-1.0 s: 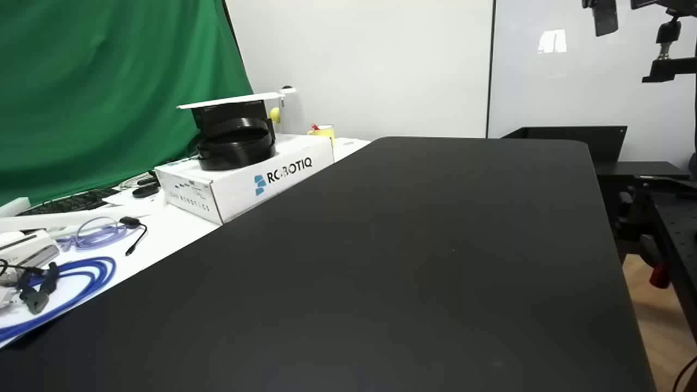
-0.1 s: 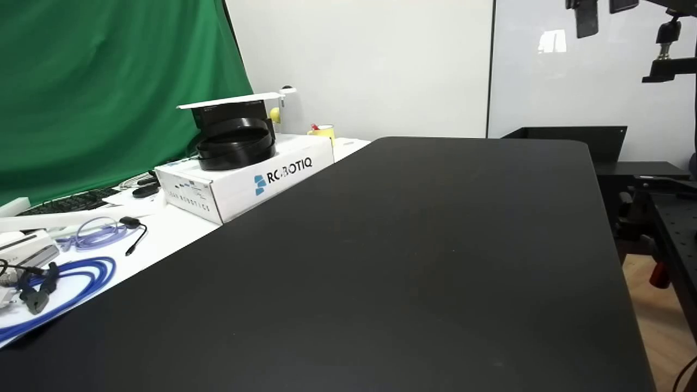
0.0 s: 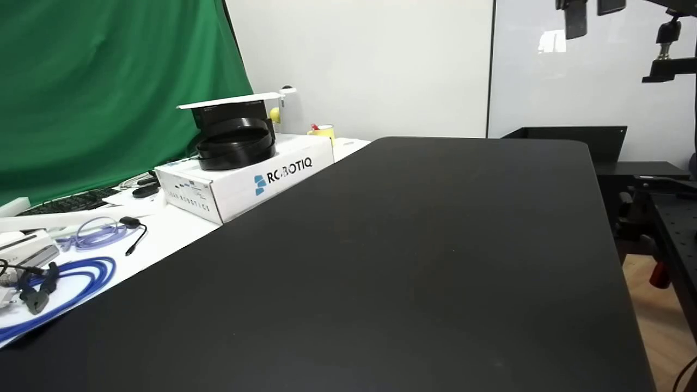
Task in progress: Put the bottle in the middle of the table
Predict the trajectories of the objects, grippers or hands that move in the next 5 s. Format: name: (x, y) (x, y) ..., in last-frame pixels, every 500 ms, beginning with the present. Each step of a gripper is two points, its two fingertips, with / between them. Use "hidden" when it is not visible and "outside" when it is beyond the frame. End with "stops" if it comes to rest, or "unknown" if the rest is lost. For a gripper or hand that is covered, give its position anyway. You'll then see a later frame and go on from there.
gripper: (574, 36)/(607, 14) (452, 50)/(477, 38) (325, 77)/(299, 79) (301, 90)/(263, 96) (302, 93)/(265, 102) (245, 175)/(183, 220) (143, 234)/outside (88, 293)/outside (52, 350)/outside outside outside

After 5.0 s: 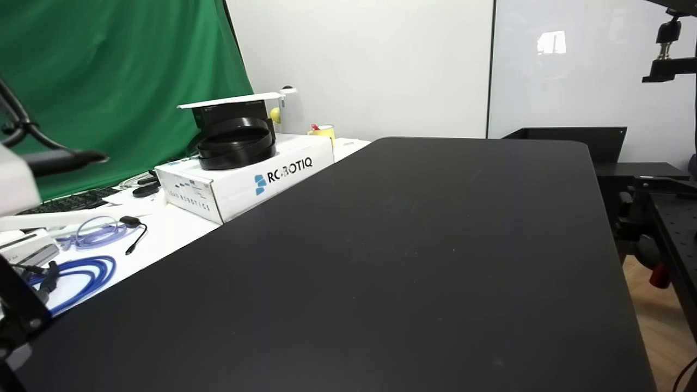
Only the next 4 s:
white pill bottle: hidden hidden hidden hidden (159, 286) (207, 246) (280, 212) (318, 224) (334, 233)
gripper: outside outside outside outside (132, 286)/(84, 321) (199, 208)/(170, 227) (279, 185)/(264, 199) (318, 199)/(306, 213) (333, 206)/(322, 221)

